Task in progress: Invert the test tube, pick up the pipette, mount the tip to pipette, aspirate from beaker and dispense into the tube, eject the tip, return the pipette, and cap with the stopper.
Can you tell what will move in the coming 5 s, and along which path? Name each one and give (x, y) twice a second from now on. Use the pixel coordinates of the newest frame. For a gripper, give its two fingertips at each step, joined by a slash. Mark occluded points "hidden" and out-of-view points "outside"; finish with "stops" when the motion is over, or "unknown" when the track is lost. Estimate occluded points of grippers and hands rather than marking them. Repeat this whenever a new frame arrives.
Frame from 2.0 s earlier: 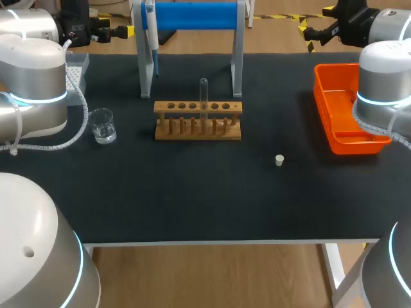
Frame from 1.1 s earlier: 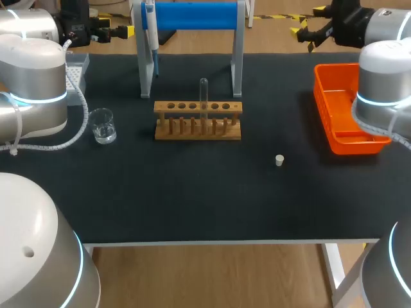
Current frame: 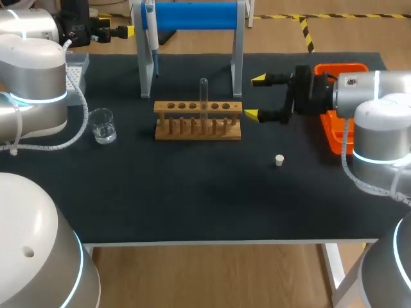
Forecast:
robot's left gripper: (111, 22)/(132, 28) (111, 22)/(132, 28) (128, 51)/(149, 64) (144, 97)/(163, 118) stops
robot's right gripper: (243, 111)/(249, 84) (242, 111)/(248, 84) (243, 111)/(249, 84) (243, 111)/(249, 84) (243, 111)/(249, 84) (243, 111)/(249, 84) (235, 110)/(238, 82) (221, 103)/(220, 78) (208, 104)/(204, 82) (203, 102)/(198, 81) (199, 102)/(194, 82)

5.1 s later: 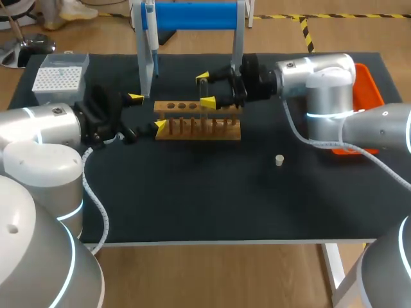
clear glass test tube: (204, 106) (204, 106) (203, 105) (203, 102) (204, 96) (205, 89) (208, 85) (211, 83) (216, 89) (222, 97) (226, 105)
robot's right gripper: (198, 101)/(194, 82) (196, 96)/(195, 88) (196, 94)/(195, 90) (196, 91)/(195, 86) (197, 84)/(196, 79) (198, 76)/(197, 71) (199, 68)/(197, 63) (203, 66)/(202, 61) (209, 63)/(207, 60) (216, 72)/(214, 74) (215, 74)/(214, 79)

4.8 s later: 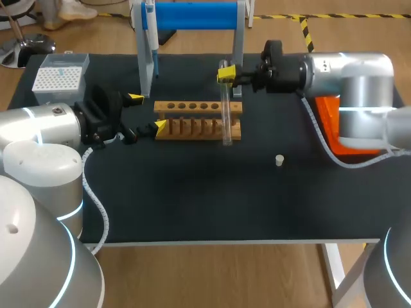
robot's left gripper: (144, 100)/(164, 121) (144, 100)/(164, 121) (144, 100)/(164, 121) (144, 100)/(164, 121) (155, 95)/(172, 120) (157, 92)/(169, 126) (156, 91)/(165, 127) (160, 84)/(170, 121) (165, 90)/(175, 124) (186, 103)/(189, 131) (208, 109)/(208, 134)
robot's right gripper: (216, 74)/(215, 77) (216, 81)/(215, 87) stops

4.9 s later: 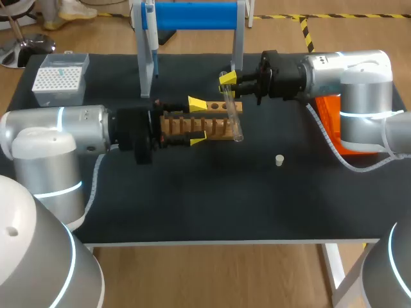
robot's left gripper: (207, 110)/(206, 135) (209, 108)/(208, 134) (218, 111)/(216, 136) (236, 109)/(232, 133) (244, 107)/(239, 132) (247, 108)/(242, 131) (247, 114)/(244, 126) (245, 117)/(244, 123) stops
robot's right gripper: (217, 82)/(217, 88) (217, 82)/(217, 88) (217, 82)/(217, 88) (217, 82)/(217, 88) (217, 82)/(217, 88) (217, 82)/(217, 88) (217, 82)/(217, 87) (218, 80)/(217, 88) (219, 73)/(218, 97) (250, 79)/(250, 90) (258, 91)/(262, 93)

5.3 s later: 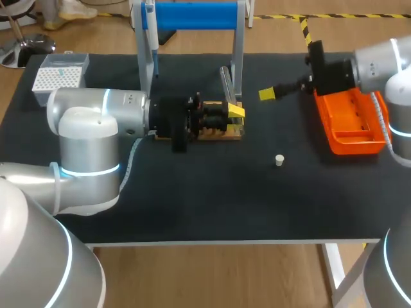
clear glass test tube: (232, 101) (232, 101) (232, 101) (232, 101) (232, 101) (232, 101) (231, 101) (230, 96) (228, 85) (220, 78) (212, 70)
robot's left gripper: (245, 117)/(244, 122) (245, 117)/(244, 122) (245, 117)/(244, 122) (245, 117)/(244, 122) (245, 117)/(244, 122) (245, 117)/(244, 122) (245, 117)/(244, 122) (243, 106)/(242, 113) (237, 84)/(236, 92) (238, 81)/(236, 90) (226, 57)/(226, 65)
robot's right gripper: (258, 96)/(264, 94) (258, 127)/(267, 109) (249, 131)/(259, 112) (237, 126)/(248, 107) (232, 128)/(244, 109) stops

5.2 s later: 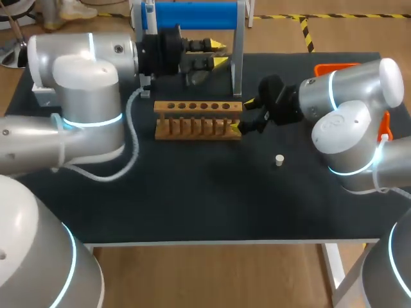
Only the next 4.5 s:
clear glass test tube: (209, 67) (212, 70) (212, 71) (213, 66) (212, 65) (213, 70) (213, 75) (211, 77) stops
robot's left gripper: (226, 49)/(227, 57) (223, 47)/(226, 53) (222, 47)/(226, 52) (222, 45)/(226, 50) (220, 48)/(223, 53) (220, 50)/(223, 55) (222, 54)/(224, 59) (218, 57)/(220, 62) (216, 58)/(218, 62) (215, 55)/(217, 60)

